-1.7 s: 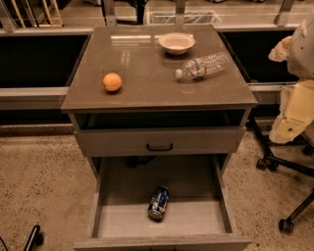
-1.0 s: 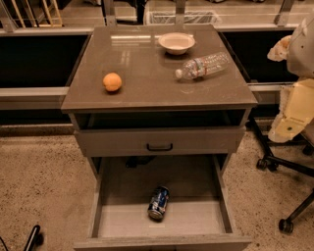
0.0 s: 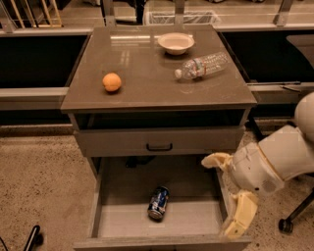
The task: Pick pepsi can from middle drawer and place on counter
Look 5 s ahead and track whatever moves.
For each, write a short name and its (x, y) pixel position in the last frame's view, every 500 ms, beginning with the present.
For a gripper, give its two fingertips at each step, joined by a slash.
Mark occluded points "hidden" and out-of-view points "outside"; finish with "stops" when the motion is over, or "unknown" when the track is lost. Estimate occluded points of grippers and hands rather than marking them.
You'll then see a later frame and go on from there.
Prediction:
robot gripper: (203, 163)/(223, 237) (184, 164)/(207, 237) (168, 166)/(187, 238) (159, 169)/(174, 237) (165, 171)/(177, 233) (172, 183)/(177, 239) (171, 186)/(173, 238) (166, 185)/(165, 236) (166, 184)/(160, 232) (169, 180)/(158, 226) (169, 180)/(156, 224)

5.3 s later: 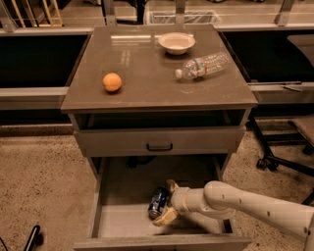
blue pepsi can: (158, 203) (157, 203) (156, 202) (153, 199) (147, 196) (157, 186) (166, 175) (164, 163) (161, 150) (160, 119) (165, 96)
robot gripper: (167, 181)/(154, 223) (161, 186)/(150, 218) (158, 185)/(148, 215) (154, 181)/(148, 214) (146, 176)/(145, 214) (155, 164)/(155, 204) (163, 152)/(165, 195) (160, 139)/(162, 182) (158, 126)/(159, 170) (153, 95)/(157, 141) (160, 72)/(164, 117)

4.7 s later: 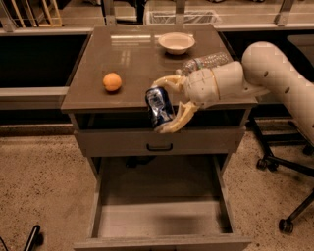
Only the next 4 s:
blue pepsi can: (160, 109) (168, 89) (180, 77) (194, 73) (208, 74) (210, 83) (211, 83) (210, 81) (208, 82)
robot gripper: (153, 85)/(158, 131) (164, 65)/(167, 110) (179, 54)/(177, 95) (196, 51)/(188, 86) (209, 54)/(200, 86) (212, 63)/(204, 92) (214, 66)/(204, 94) (217, 63)/(205, 94) (221, 56)/(210, 93)

